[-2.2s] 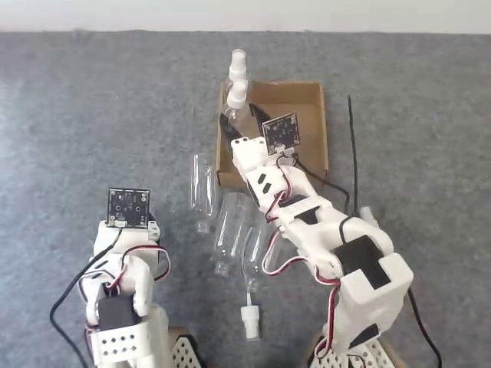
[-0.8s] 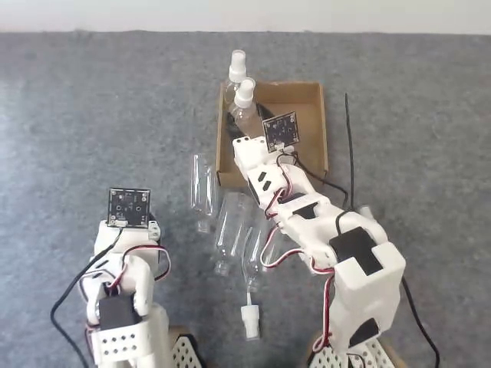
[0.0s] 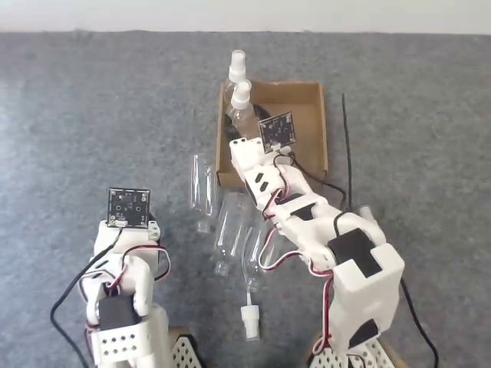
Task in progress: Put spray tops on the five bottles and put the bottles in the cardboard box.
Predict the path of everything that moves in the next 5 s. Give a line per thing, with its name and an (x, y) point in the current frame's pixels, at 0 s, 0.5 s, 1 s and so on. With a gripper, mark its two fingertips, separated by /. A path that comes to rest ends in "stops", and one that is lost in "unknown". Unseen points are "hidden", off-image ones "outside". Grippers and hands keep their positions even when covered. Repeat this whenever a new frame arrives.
right gripper: (226, 115)/(255, 105) (223, 120)/(253, 108) (226, 125)/(263, 112) (229, 130)/(273, 116) (235, 136)/(279, 122) (242, 148)/(287, 135) (250, 168)/(295, 155) (256, 188)/(301, 174) (254, 207)/(299, 196) (252, 227)/(297, 217) (251, 241)/(294, 232)

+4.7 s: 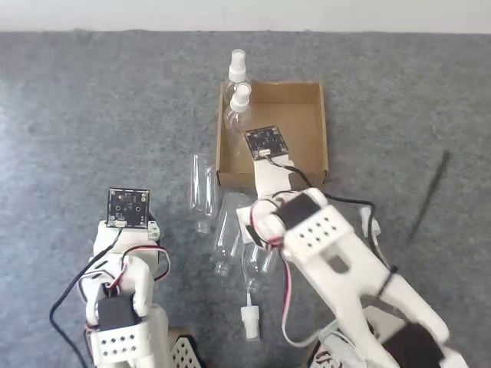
clear plastic bottle: (262, 247) (266, 247) (269, 249) (273, 243) (295, 222) (337, 218) (379, 218) (401, 224) (402, 238) (403, 244) (404, 248)
white spray top with tube: (377, 241) (377, 241) (377, 241) (377, 241) hidden hidden (377, 241) (374, 242) (360, 243) (354, 243) (351, 243)
right gripper: (252, 235)/(296, 225) (251, 244)/(293, 237) (252, 249)/(289, 244) (257, 241)/(289, 239) (283, 215)/(313, 221) (330, 207)/(353, 226) (376, 205)/(391, 232) (399, 210)/(406, 239) (401, 221)/(405, 252) (399, 225)/(412, 252) (396, 230)/(420, 250)

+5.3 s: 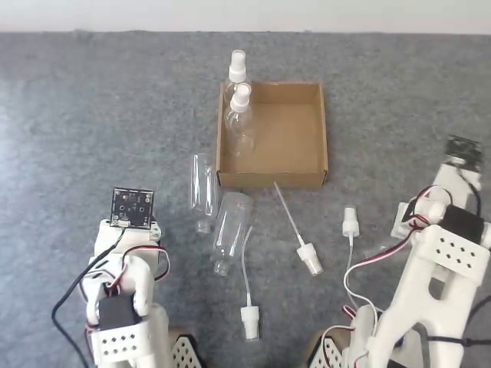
right gripper: (393, 235)/(425, 246) (394, 249)/(420, 240) (396, 261)/(415, 235) (398, 265)/(409, 235) (400, 269)/(404, 235) (394, 268)/(408, 240) (388, 268)/(413, 245) (381, 258)/(414, 248) (379, 251)/(412, 241) (380, 250)/(412, 236) (380, 251)/(410, 233)

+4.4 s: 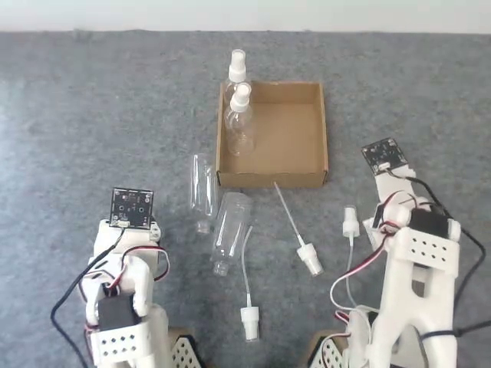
right gripper: (380, 250)/(412, 236) (380, 251)/(411, 233) (381, 252)/(409, 230) (380, 253)/(407, 226) (377, 252)/(400, 220) (377, 253)/(401, 221) (380, 256)/(403, 224) (384, 258)/(405, 227) (381, 261)/(402, 229) (380, 263)/(400, 230) (379, 258)/(401, 226)

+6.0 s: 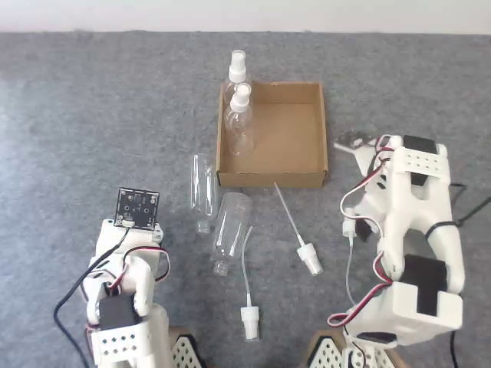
clear plastic bottle: (402, 240) (401, 234) (399, 226) (398, 221) (398, 219) (398, 218) (397, 218) (399, 222) hidden hidden hidden
right gripper: (372, 245)/(400, 215) (371, 230)/(404, 206) (371, 221)/(404, 197) (370, 220)/(401, 195) (368, 224)/(396, 197) (369, 224)/(394, 198) (368, 227)/(387, 203) (371, 234)/(389, 210) (372, 248)/(392, 226) (374, 253)/(398, 234) (369, 249)/(398, 233)

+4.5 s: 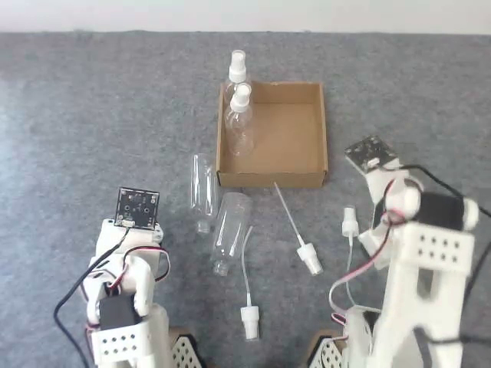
clear plastic bottle: hidden hidden hidden (362, 216) (357, 211) (355, 212) (363, 212) (371, 211) (377, 211) hidden hidden
left gripper: (140, 209)/(147, 209) (140, 209)/(147, 209) (140, 209)/(147, 209) (140, 209)/(147, 209) (140, 209)/(147, 209) (141, 208)/(149, 209) (148, 204)/(155, 207) (154, 201)/(161, 204) (174, 203)/(181, 211) (193, 227)/(195, 243) (213, 250)/(209, 275)
right gripper: (374, 254)/(398, 235) (369, 249)/(398, 233) (353, 228)/(384, 216) (340, 200)/(375, 191) (336, 193)/(371, 188) (333, 197)/(369, 192) (343, 194)/(378, 192) (353, 192)/(388, 192) (362, 191)/(397, 193) (386, 195)/(420, 202) (411, 199)/(443, 211)

